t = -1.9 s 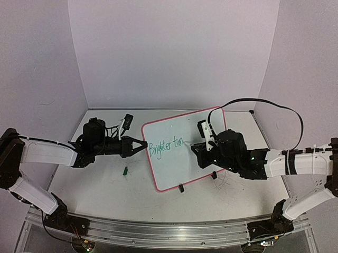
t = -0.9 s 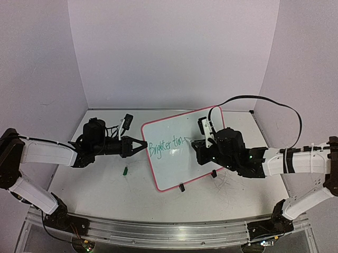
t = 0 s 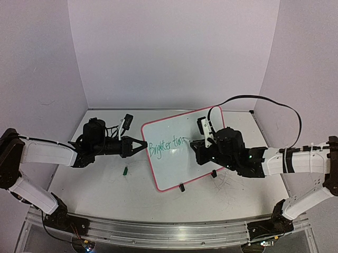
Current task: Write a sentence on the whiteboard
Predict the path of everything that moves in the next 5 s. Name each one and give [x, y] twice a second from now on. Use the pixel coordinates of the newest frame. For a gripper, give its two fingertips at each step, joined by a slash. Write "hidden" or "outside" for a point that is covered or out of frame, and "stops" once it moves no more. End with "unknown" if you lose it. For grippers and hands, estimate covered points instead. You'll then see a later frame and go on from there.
white marker with green tip: [192, 142] [192, 146] [194, 147] [205, 139] [211, 133] [207, 136] [203, 137] [201, 138] [197, 141] stops
robot's right gripper: [192, 144]/[193, 143] [193, 147]/[194, 147] [193, 148]/[195, 147] [204, 143]/[205, 142] [211, 134]/[213, 133] [207, 138]/[208, 137] [203, 138]/[204, 137] [202, 140]/[204, 139] [197, 143]/[199, 142] stops

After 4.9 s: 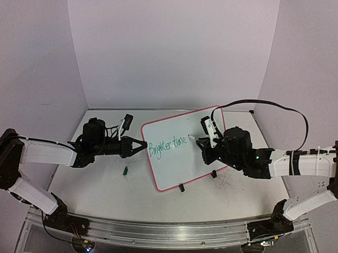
white marker with green tip: [198, 140] [197, 140] [196, 140] [194, 142] [195, 142] [196, 143] [196, 145] [196, 147] [198, 145] [201, 143] [203, 140]
robot's right gripper: [198, 141]/[199, 141] [197, 142]/[199, 141] [196, 142]/[197, 141] [195, 143]/[196, 142] [196, 144]/[197, 143] [198, 144]/[199, 143] [199, 147]/[200, 146] [197, 148]/[198, 147] [203, 141]/[205, 141] stops

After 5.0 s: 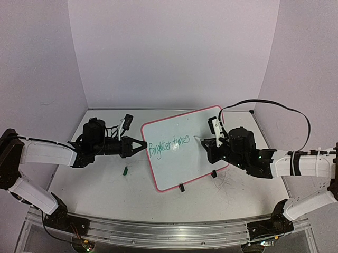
white marker with green tip: [203, 140] [203, 142] [202, 144] [203, 142] [203, 141] [202, 140] [203, 138] [205, 135] [207, 133] [206, 135] [204, 138]
robot's right gripper: [203, 142]/[204, 142] [201, 144]/[203, 143] [203, 145]/[204, 145] [204, 143]/[205, 143] [203, 142]/[205, 142] [203, 141]/[204, 141] [202, 141]/[204, 141] [203, 143]/[205, 142] [209, 132]/[210, 131] [205, 137]/[207, 136] [205, 139]/[206, 138]

